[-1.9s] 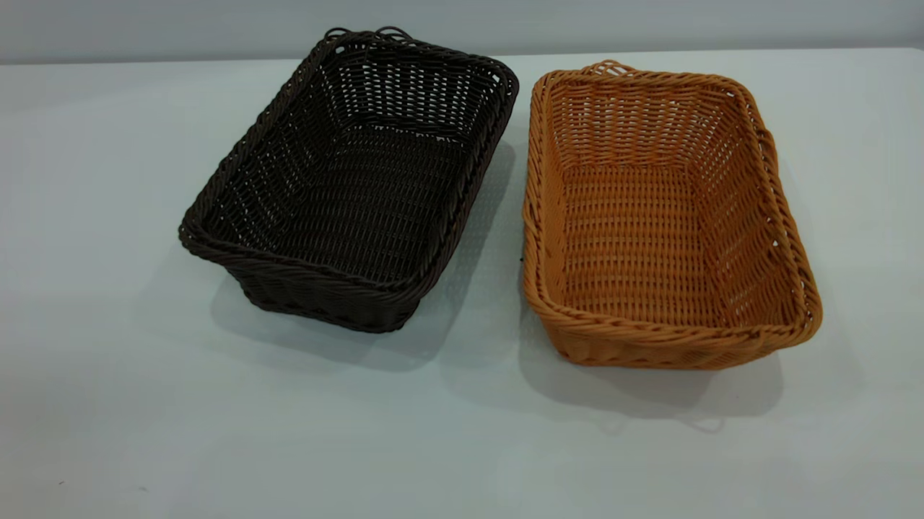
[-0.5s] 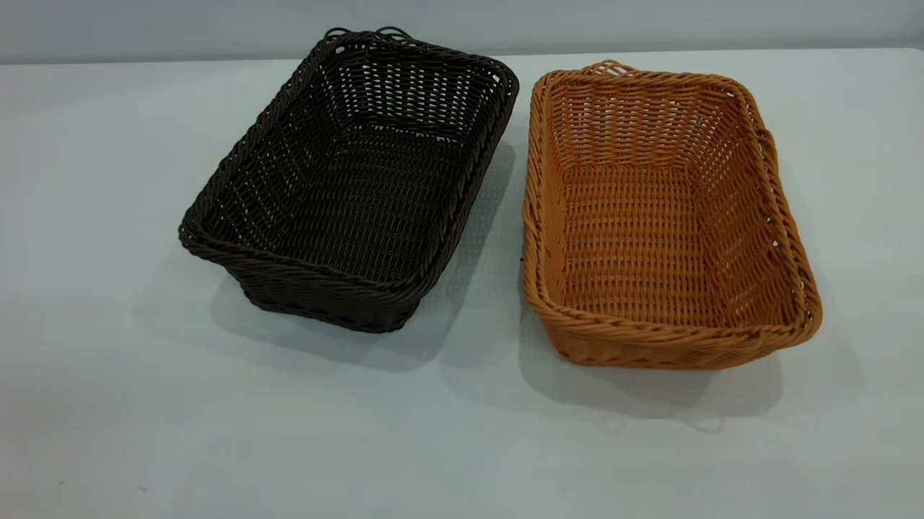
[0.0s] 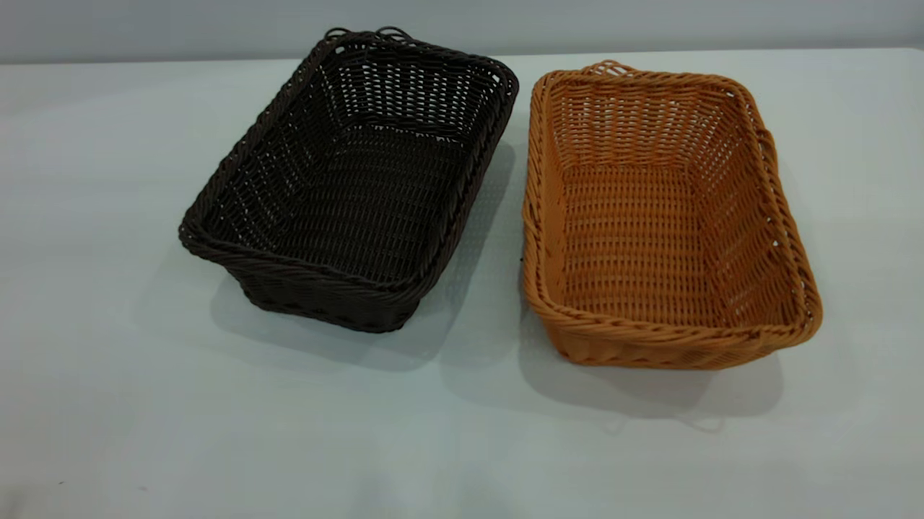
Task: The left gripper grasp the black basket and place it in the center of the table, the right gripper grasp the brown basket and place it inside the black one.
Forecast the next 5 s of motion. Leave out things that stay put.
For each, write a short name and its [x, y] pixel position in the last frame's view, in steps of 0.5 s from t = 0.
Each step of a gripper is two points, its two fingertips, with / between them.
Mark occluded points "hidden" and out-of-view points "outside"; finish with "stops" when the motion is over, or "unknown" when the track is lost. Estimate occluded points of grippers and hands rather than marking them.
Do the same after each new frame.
black wicker basket: [354, 182] [354, 182] [352, 182] [350, 183] [348, 183] [313, 128] [278, 73] [264, 53] [264, 56] [259, 57] [238, 70]
brown wicker basket: [664, 218] [664, 218] [664, 218] [664, 218] [664, 218] [665, 217] [667, 217] [654, 195] [638, 171] [599, 145] [670, 39]
robot's left gripper: outside outside outside [284, 63]/[330, 77] [311, 109]/[336, 117] outside outside outside outside outside outside
robot's right gripper: outside outside outside outside [823, 175]/[913, 221] [704, 266]/[780, 318] [667, 314]/[721, 378] [673, 276]/[715, 329] [690, 251]/[718, 284] [690, 241]/[697, 249] [790, 78]/[795, 85]

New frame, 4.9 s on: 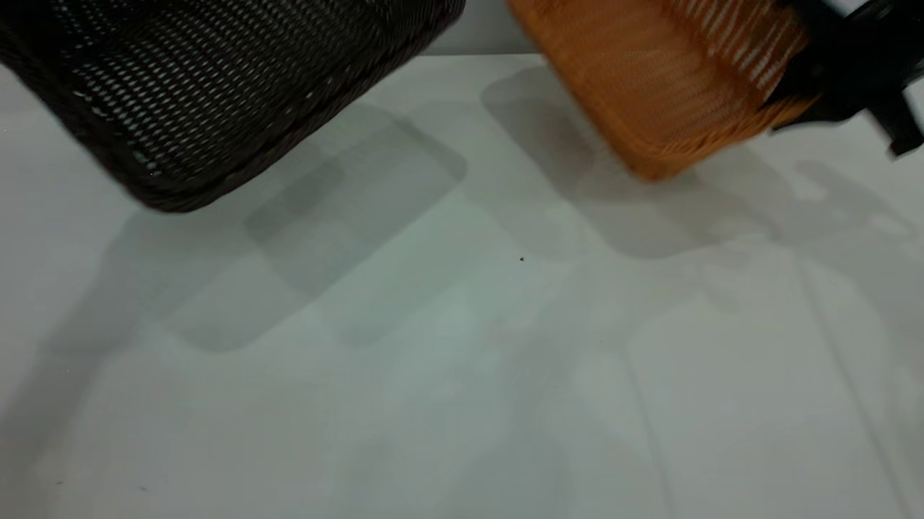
black wicker basket: [219, 50] [331, 167] [372, 205] [413, 242] [427, 255] stops
brown wicker basket: [657, 46] [737, 6] [749, 11] [761, 16] [640, 59] [445, 125] [437, 175] [431, 198] [424, 216] stops
robot's left gripper: outside [404, 29]/[405, 37] [487, 123]/[485, 134] outside/[468, 43] outside outside outside outside outside outside outside
robot's right gripper: [773, 107]/[778, 113] [866, 16]/[871, 23] [894, 19]/[899, 26] [892, 27]/[897, 34] [835, 39]/[842, 45] [643, 101]/[652, 104] [629, 163]/[637, 166] [604, 167]/[642, 183] [702, 26]/[776, 37] outside outside

